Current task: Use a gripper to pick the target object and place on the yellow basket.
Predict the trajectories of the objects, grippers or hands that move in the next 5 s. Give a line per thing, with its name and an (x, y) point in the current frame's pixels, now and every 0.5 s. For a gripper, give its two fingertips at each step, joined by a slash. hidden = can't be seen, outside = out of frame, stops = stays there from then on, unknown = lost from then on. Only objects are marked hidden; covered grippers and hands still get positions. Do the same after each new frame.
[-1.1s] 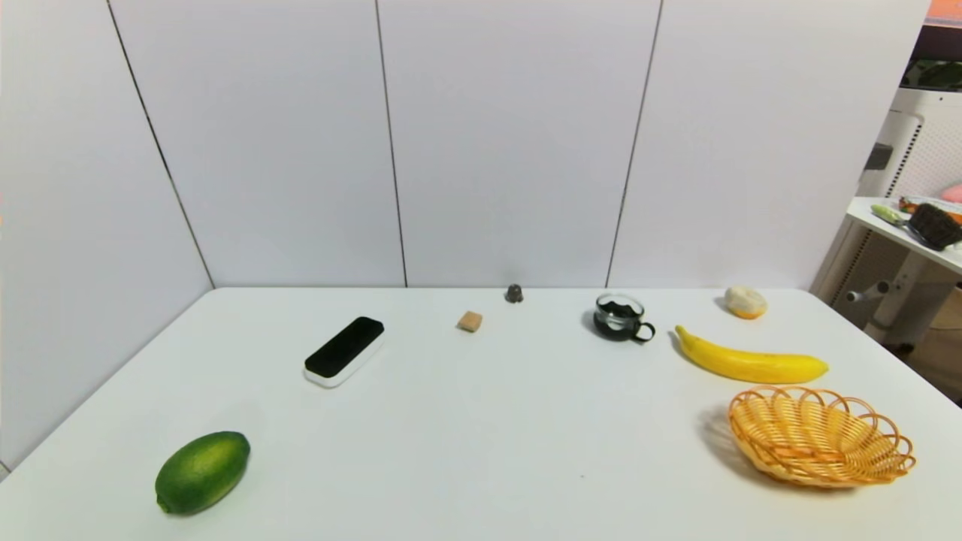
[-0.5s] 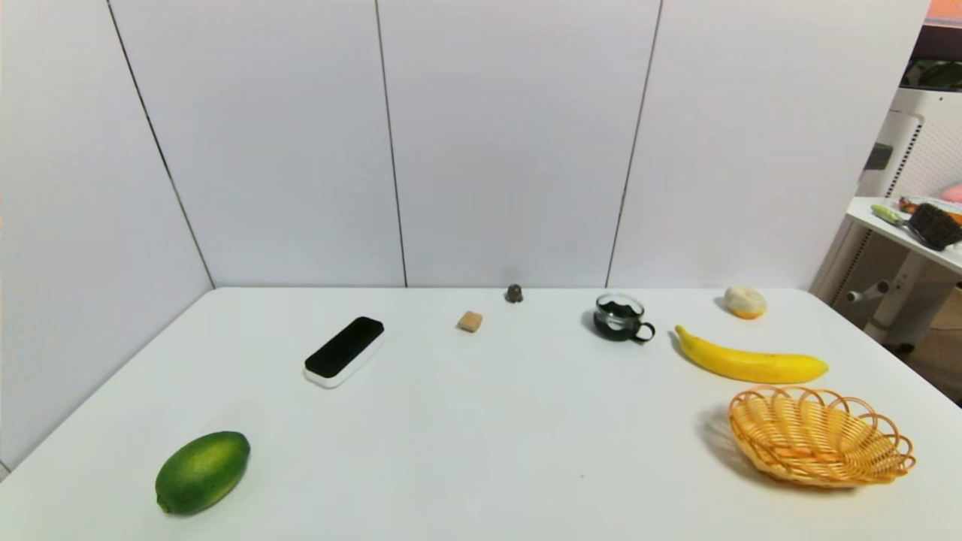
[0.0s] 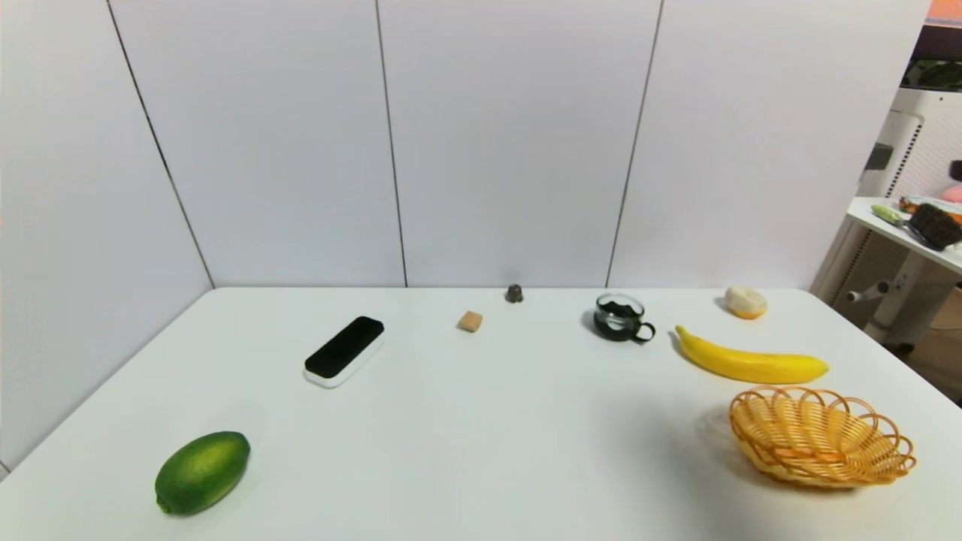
yellow banana: (750, 362) (750, 362) (750, 362) (750, 362) (750, 362) (750, 362) (750, 362) (761, 364) (770, 337) (793, 320) (838, 348)
robot's right gripper: (943, 180)/outside (818, 241)/(862, 195) (773, 273)/(796, 229) (757, 304)/(776, 265) (759, 358)/(770, 317) (749, 373)/(761, 332) (745, 386)/(755, 347) (757, 382)/(760, 369) (755, 352)/(758, 343) (768, 318)/(772, 308) (832, 370)/(832, 355)

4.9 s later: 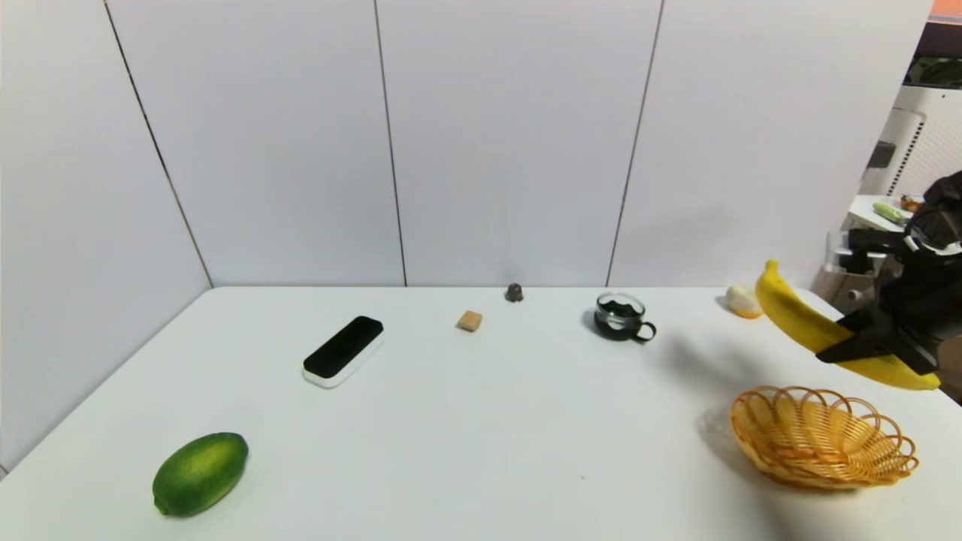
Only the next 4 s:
yellow banana: (839, 340) (835, 397) (825, 422) (834, 427) stops
robot's right gripper: (825, 360)/(826, 345) (841, 429)/(837, 409) (828, 452)/(824, 431) (826, 454)/(816, 398) (834, 397)/(854, 333) (912, 485)/outside outside outside outside

